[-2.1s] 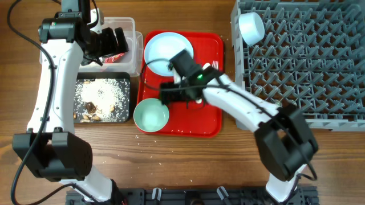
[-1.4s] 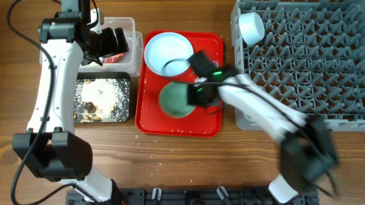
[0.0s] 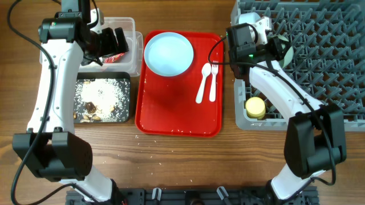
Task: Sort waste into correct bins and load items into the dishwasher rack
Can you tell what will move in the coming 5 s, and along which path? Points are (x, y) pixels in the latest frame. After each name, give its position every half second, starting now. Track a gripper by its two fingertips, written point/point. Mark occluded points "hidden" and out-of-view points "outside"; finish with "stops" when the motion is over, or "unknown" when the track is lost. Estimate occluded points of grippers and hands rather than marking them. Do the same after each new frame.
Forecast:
green bowl: (283, 51) (272, 54) (260, 60) (256, 62) stops
light blue plate: (169, 54) (169, 54) (169, 54) (169, 54) (169, 54) (169, 54) (169, 58) (185, 61) (249, 16) hidden (289, 42)
robot's right gripper: (287, 45)/(289, 44) (275, 48)/(286, 42) (250, 49)/(266, 36) (207, 56)/(229, 47) (187, 66)/(201, 67) (181, 60)/(193, 64) (186, 69)/(190, 70) (200, 71)/(200, 71) (316, 25)/(316, 25) (326, 34)/(326, 34) (298, 36)/(324, 37)

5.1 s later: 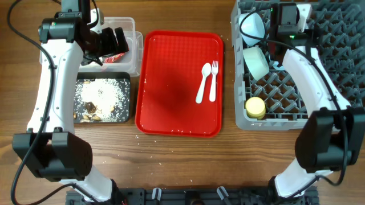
white plastic spoon: (203, 83) (203, 83) (203, 83) (201, 82) (203, 79) (234, 70) (289, 86) (284, 97) stops
robot's right gripper: (293, 38)/(319, 38) (215, 41)/(233, 44) (201, 78)/(212, 82) (202, 81)/(203, 81) (200, 84)/(201, 84) (254, 58)/(255, 58) (296, 79)/(296, 80) (278, 69)/(286, 76) (210, 63)/(223, 63) (210, 77)/(220, 77) (211, 78)/(217, 78)

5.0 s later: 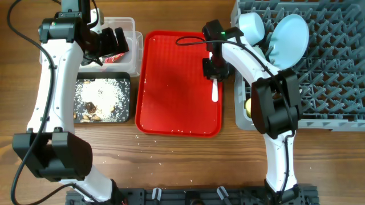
white plastic fork: (215, 81) (237, 73) (258, 64) (283, 71) (281, 95) stops
robot's left gripper: (99, 56)/(127, 47) (99, 56)/(127, 47) (99, 56)/(127, 47) (99, 55)/(127, 47) (99, 56)/(127, 47) (99, 56)/(127, 47) (99, 55)/(127, 47) (99, 55)/(127, 47) (99, 56)/(127, 47) (97, 38)/(127, 30) (93, 82)/(124, 80)
robot's right gripper: (211, 78)/(217, 78) (212, 79)/(214, 79) (215, 61)/(217, 61) (300, 63)/(302, 65) (286, 69)/(296, 78) (296, 71)/(330, 85) (289, 61)/(324, 65) (252, 103)/(279, 99) (250, 107)/(277, 103) stops

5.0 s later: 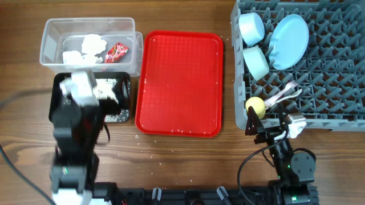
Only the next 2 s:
robot's left gripper: (93, 78)/(124, 76) (100, 106)/(129, 107) stops

